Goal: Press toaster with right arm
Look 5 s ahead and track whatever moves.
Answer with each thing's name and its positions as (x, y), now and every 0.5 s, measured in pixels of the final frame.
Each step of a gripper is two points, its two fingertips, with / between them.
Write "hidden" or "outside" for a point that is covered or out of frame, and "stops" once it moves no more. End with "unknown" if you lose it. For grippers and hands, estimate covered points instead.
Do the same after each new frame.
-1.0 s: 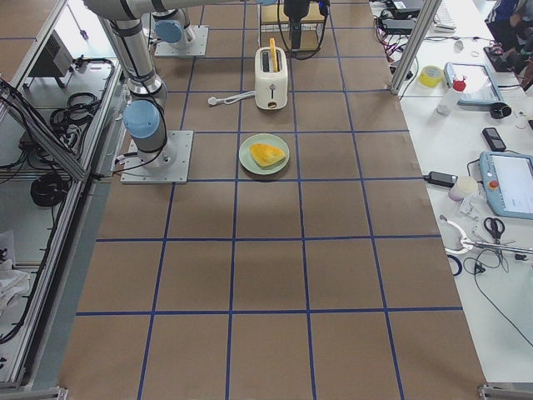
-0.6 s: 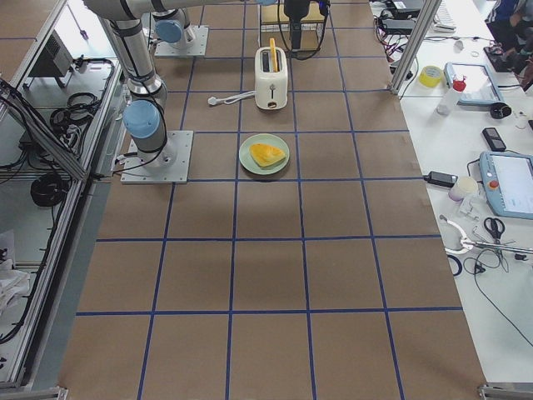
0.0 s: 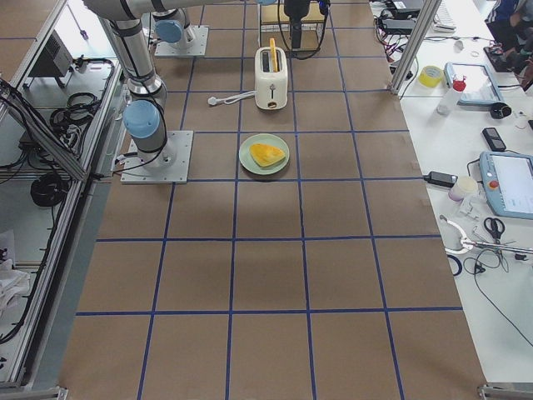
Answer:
black robot gripper: (296, 49)/(296, 47) (294, 51)/(294, 49) (290, 57)/(290, 55) (284, 73)/(284, 72) (279, 88)/(279, 86) (278, 94)/(278, 92) (278, 96)/(278, 94) (277, 96)/(277, 95) (275, 98)/(275, 97) (274, 101)/(274, 99) (273, 103)/(273, 101)

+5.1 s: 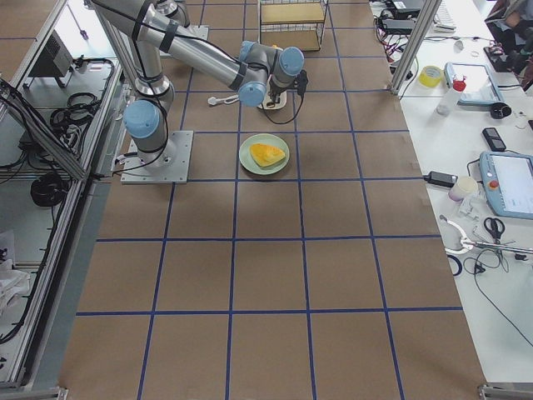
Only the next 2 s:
black robot gripper: (272, 103)/(272, 102) (278, 97)/(278, 95) (284, 86)/(284, 85) (290, 75)/(290, 73) (296, 63)/(296, 62)

